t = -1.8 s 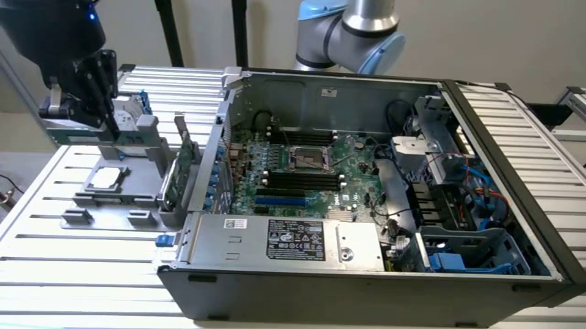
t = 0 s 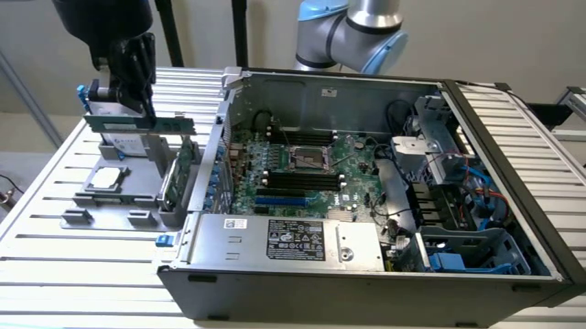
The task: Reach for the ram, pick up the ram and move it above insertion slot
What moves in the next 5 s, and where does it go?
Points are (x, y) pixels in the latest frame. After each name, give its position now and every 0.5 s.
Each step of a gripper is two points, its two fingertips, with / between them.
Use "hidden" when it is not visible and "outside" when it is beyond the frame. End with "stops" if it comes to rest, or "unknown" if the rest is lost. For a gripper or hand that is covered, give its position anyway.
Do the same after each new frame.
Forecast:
green RAM stick: (140, 125) (155, 124) (170, 123) (185, 122) (200, 122) (216, 120) (229, 118) (240, 115) (250, 112) (260, 108) (269, 104)
gripper: (151, 125)/(151, 126) (166, 123)/(166, 125) (182, 122)/(181, 124) (198, 122)/(198, 124) (213, 121)/(213, 123) (227, 121)/(227, 123) (240, 119)/(240, 121) (250, 116)/(250, 118) (260, 112)/(260, 114) (269, 108)/(269, 110) (278, 105)/(278, 106)

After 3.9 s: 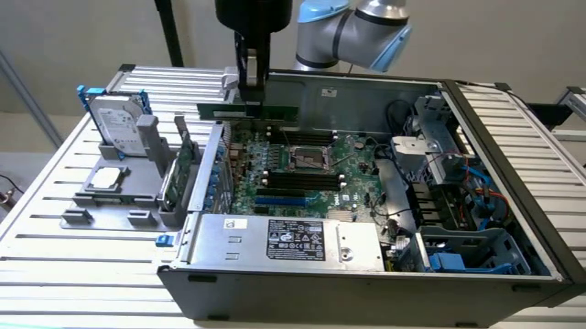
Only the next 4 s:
green RAM stick: (248, 112) (258, 109) (267, 105) (278, 102) (289, 100) (300, 100) (306, 100) (310, 100) (312, 100)
gripper: (258, 113)/(258, 115) (267, 109)/(267, 111) (276, 105)/(276, 107) (286, 102)/(286, 103) (298, 101)/(299, 102) (309, 100)/(309, 101) (314, 100)/(315, 101) (318, 101)/(318, 102) (321, 101)/(321, 103)

